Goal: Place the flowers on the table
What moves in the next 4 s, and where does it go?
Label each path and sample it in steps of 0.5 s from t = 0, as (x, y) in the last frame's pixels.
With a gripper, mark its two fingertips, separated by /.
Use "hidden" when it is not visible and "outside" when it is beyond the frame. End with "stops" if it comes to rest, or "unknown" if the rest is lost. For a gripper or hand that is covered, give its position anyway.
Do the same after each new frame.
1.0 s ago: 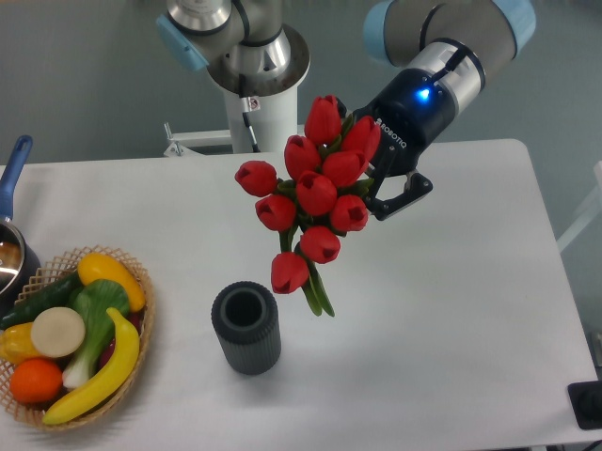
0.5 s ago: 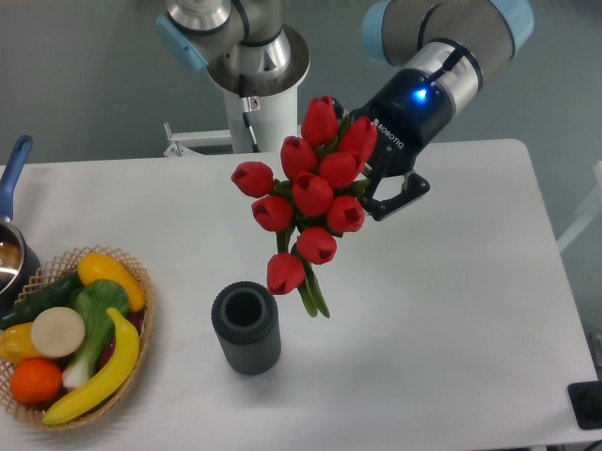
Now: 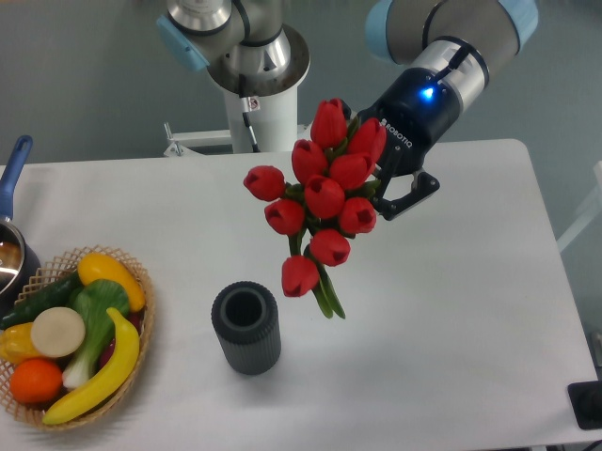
red tulip bouquet: (325, 200) (339, 220) (356, 241) (369, 252) (379, 254) (388, 256) (395, 267) (396, 280) (388, 280)
gripper: (344, 228)/(305, 194) (355, 240)/(314, 211) (392, 260)/(351, 243) (377, 258)/(351, 247) (384, 243)/(360, 237) (407, 241)/(385, 236) (413, 250)/(393, 245) (416, 261)/(393, 256) (435, 262)/(386, 251)

